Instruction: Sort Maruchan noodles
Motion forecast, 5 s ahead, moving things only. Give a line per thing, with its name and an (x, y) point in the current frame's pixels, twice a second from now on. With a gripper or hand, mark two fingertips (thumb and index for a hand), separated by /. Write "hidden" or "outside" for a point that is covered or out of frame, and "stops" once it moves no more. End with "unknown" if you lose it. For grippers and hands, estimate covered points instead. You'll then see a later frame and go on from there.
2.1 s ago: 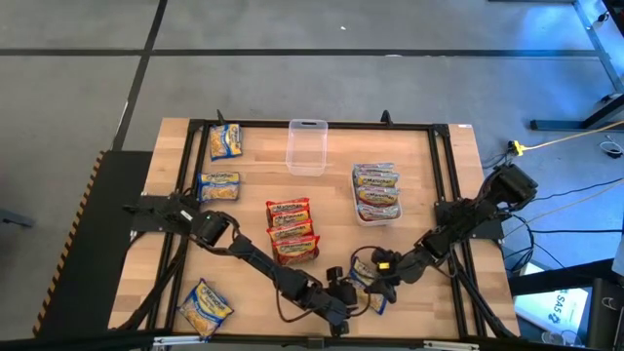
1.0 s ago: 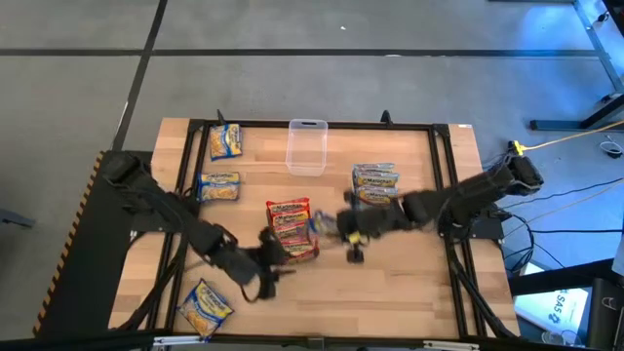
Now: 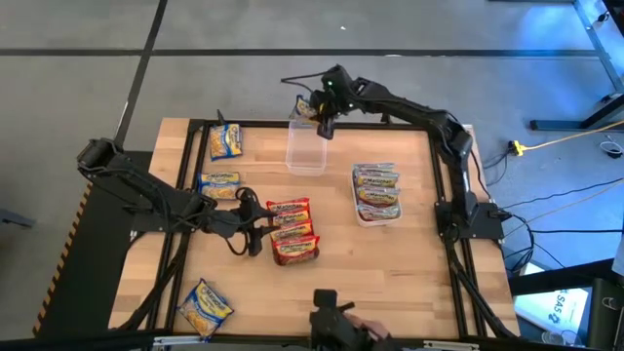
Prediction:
blue Maruchan noodle packet: (308, 111) (308, 122) (308, 130) stops
blue Maruchan noodle packet: (206, 309) (206, 309) (206, 309) (206, 309) (206, 309) (206, 309) (206, 309) (206, 309) (206, 309) (207, 309) (234, 310)
human hand: (349, 328)/(343, 313) (347, 326)/(341, 312) (341, 324)/(332, 309) (340, 321)/(334, 306) (339, 320)/(335, 304) outside outside outside outside outside outside
robot's left gripper: (278, 216)/(280, 227) (278, 216)/(280, 226) (278, 216)/(280, 226) (278, 216)/(280, 227) (278, 216)/(281, 227) (278, 214)/(281, 225) (281, 221)/(283, 232) (262, 269)/(265, 280) (201, 307)/(210, 315) (197, 308)/(205, 317) (226, 303)/(231, 314)
robot's right gripper: (310, 120)/(310, 116) (308, 133)/(308, 129) (308, 138)/(308, 133) (310, 138)/(311, 128) (311, 131)/(312, 121) (312, 130)/(313, 119) (331, 222)/(325, 211) (354, 280)/(350, 267) (368, 287)/(370, 274) stops

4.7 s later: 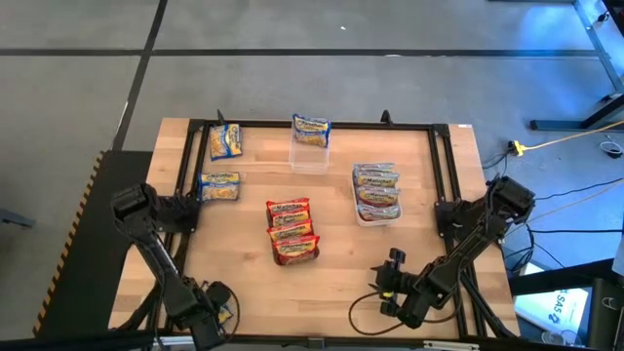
blue Maruchan noodle packet: (208, 309) (257, 308) (297, 302) (306, 295) (306, 294) (309, 294) (312, 294) (313, 260) (314, 226) (314, 186) (310, 138)
robot's left gripper: (200, 310)/(206, 320) (250, 298)/(254, 309) (296, 297)/(298, 308) (299, 297)/(301, 308) (286, 294)/(289, 306) (290, 293)/(292, 304) (301, 298)/(303, 309) (287, 305)/(288, 317) (278, 289)/(277, 301) (284, 260)/(284, 272) (289, 243)/(289, 254)
robot's right gripper: (369, 284)/(371, 271) (365, 287)/(368, 275) (345, 290)/(353, 272) (327, 296)/(334, 281) (321, 298)/(330, 286) (308, 298)/(317, 286) (308, 298)/(315, 286) (312, 298)/(313, 293) (320, 272)/(320, 266) (320, 189)/(321, 184) (318, 134)/(319, 128)

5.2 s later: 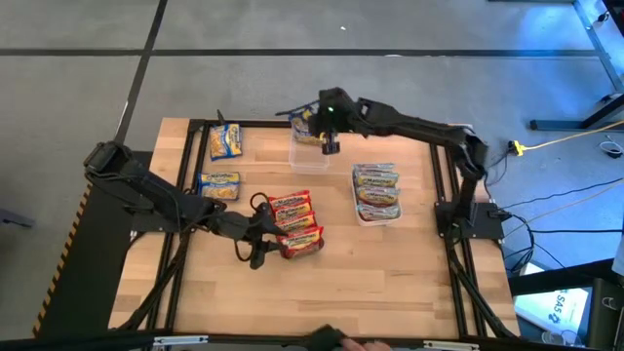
blue Maruchan noodle packet: (308, 125) (310, 130) (310, 135) (310, 139) stops
blue Maruchan noodle packet: (218, 186) (218, 186) (218, 186) (218, 186) (218, 186) (218, 186) (218, 186) (218, 186) (220, 192) (229, 226) (249, 273)
human hand: (339, 349)/(342, 339) (331, 335)/(331, 323) (328, 333)/(328, 319) (327, 331)/(326, 315) (329, 336)/(329, 320) (331, 348)/(332, 331) outside outside outside outside outside
robot's left gripper: (288, 237)/(288, 247) (289, 234)/(289, 245) (289, 234)/(289, 244) (289, 234)/(289, 245) (289, 234)/(289, 245) (289, 234)/(289, 244) (263, 188)/(268, 197) (224, 183)/(230, 186) (216, 182)/(221, 184) (230, 218)/(235, 222) (250, 270)/(252, 274)
robot's right gripper: (313, 125)/(313, 120) (313, 137)/(312, 132) (312, 145)/(310, 140) (314, 144)/(311, 133) (313, 138)/(311, 126) (320, 147)/(319, 134) (358, 216)/(357, 202) (383, 251)/(383, 243) (385, 274)/(385, 268) (384, 281)/(385, 275) (383, 282)/(384, 276)

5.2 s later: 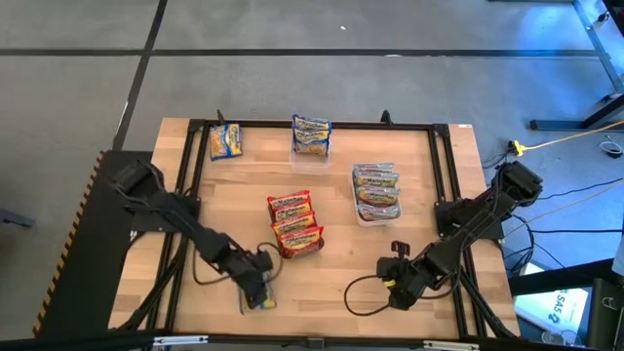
blue Maruchan noodle packet: (256, 292) (303, 297) (307, 299) (305, 295) (317, 287) (326, 281) (326, 282) (328, 286) (332, 292) stops
robot's left gripper: (261, 285)/(263, 290) (313, 294)/(314, 299) (331, 285)/(332, 291) (278, 307)/(279, 313) (312, 309)/(313, 315) (316, 323)/(316, 329) (311, 312)/(311, 318) (315, 301)/(316, 307) (317, 295)/(318, 301) (319, 294)/(320, 299) (316, 300)/(317, 306)
robot's right gripper: (382, 281)/(383, 275) (375, 280)/(376, 274) (365, 290)/(365, 278) (343, 308)/(342, 289) (356, 304)/(354, 288) (351, 293)/(352, 278) (332, 269)/(338, 254) (328, 281)/(333, 268) (327, 297)/(329, 285) (326, 303)/(328, 290) (326, 299)/(326, 293)

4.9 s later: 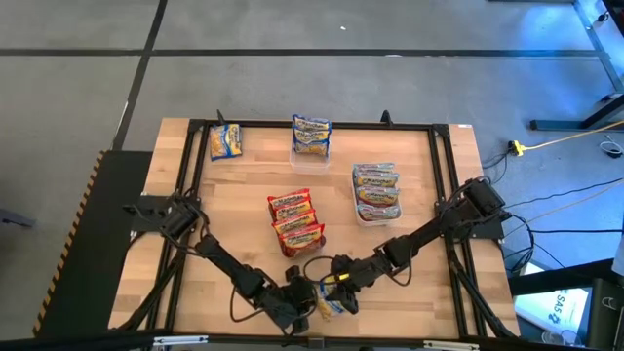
blue Maruchan noodle packet: (332, 295) (328, 300) (325, 258) (319, 178) (310, 145) (309, 142) (312, 149) stops
human hand: outside outside outside outside outside outside (327, 349)/(331, 345) (324, 349)/(327, 342) (324, 349)/(325, 338) (323, 349)/(323, 335) outside
robot's left gripper: (318, 296)/(319, 302) (291, 314)/(291, 320) (276, 284)/(276, 291) (268, 244)/(268, 250) (266, 232)/(267, 238) (267, 232)/(267, 238) (267, 232)/(267, 237) (267, 232)/(268, 237) (268, 233)/(268, 238) (268, 233)/(268, 238) (270, 219)/(272, 224)
robot's right gripper: (325, 299)/(326, 292) (328, 301)/(327, 298) (330, 270)/(330, 268) (322, 179)/(322, 177) (313, 136)/(313, 134) (311, 146)/(311, 144) (313, 154)/(312, 152) (308, 152)/(307, 151) (310, 155)/(309, 145) (309, 152)/(308, 141) (319, 171)/(319, 160)

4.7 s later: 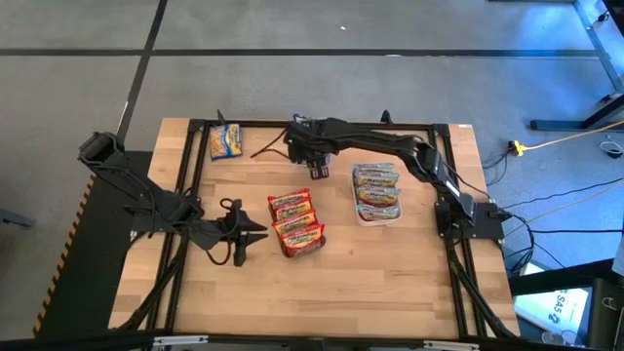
blue Maruchan noodle packet: (225, 141) (225, 141) (225, 142) (225, 142) (228, 153) (234, 181) (240, 209) (249, 237) (253, 249) (253, 252) (253, 255)
robot's left gripper: (268, 230)/(269, 236) (274, 211)/(276, 216) (257, 172)/(261, 176) (230, 143)/(235, 145) (224, 143)/(228, 145) (230, 170)/(234, 173) (238, 206)/(242, 209) (245, 249)/(249, 253) (265, 287)/(267, 291) (262, 264)/(264, 269) (241, 251)/(244, 256)
robot's right gripper: (311, 157)/(310, 146) (326, 175)/(326, 164) (352, 186)/(353, 174) (363, 183)/(365, 171) (362, 192)/(363, 180) (360, 191)/(361, 179) (360, 214)/(358, 201) (360, 260)/(358, 246) (353, 293)/(349, 279) stops

